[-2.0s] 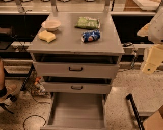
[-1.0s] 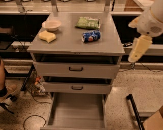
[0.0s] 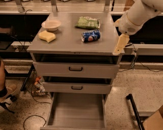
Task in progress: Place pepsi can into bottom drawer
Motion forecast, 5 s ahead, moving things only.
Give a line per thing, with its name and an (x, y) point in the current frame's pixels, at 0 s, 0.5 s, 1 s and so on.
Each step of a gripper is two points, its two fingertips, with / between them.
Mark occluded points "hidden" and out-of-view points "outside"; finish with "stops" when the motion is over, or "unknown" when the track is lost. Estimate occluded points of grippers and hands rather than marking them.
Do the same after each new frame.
blue pepsi can: (91, 36) (91, 36) (91, 36) (91, 36) (91, 36) (91, 36) (91, 36) (91, 36) (91, 36) (93, 35) (94, 35)
robot gripper with yellow fingers: (115, 54)/(114, 25) (109, 48)/(103, 19) (103, 45)/(96, 18) (97, 45)/(90, 18) (91, 44)/(84, 18) (90, 45)/(84, 20) (91, 45)/(85, 21) (92, 44)/(88, 24) (93, 42)/(90, 30) (95, 41)/(92, 29) (97, 40)/(94, 28)

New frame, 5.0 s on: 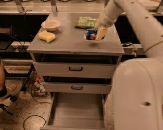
blue pepsi can: (94, 35) (99, 39) (103, 44) (104, 53) (102, 69) (100, 81) (99, 86) (93, 98) (86, 111) (84, 112) (84, 113)
robot gripper with yellow fingers: (97, 40)/(94, 28) (101, 45)/(98, 34) (105, 50)/(102, 39) (107, 59)/(104, 48) (104, 75)/(102, 64) (102, 88)/(101, 76) (101, 93)/(100, 81) (95, 103)/(95, 92) (87, 117)/(88, 107) (84, 117)/(87, 107) (84, 119)/(86, 109)

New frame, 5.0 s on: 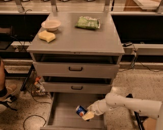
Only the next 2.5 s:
blue pepsi can: (84, 113) (82, 115) (80, 115) (80, 113) (80, 113) (78, 119)
robot gripper with yellow fingers: (84, 119)/(86, 109) (81, 120)/(85, 112) (79, 120)/(83, 113) (79, 118)/(83, 111) (79, 117)/(83, 110) (81, 120)/(88, 112)

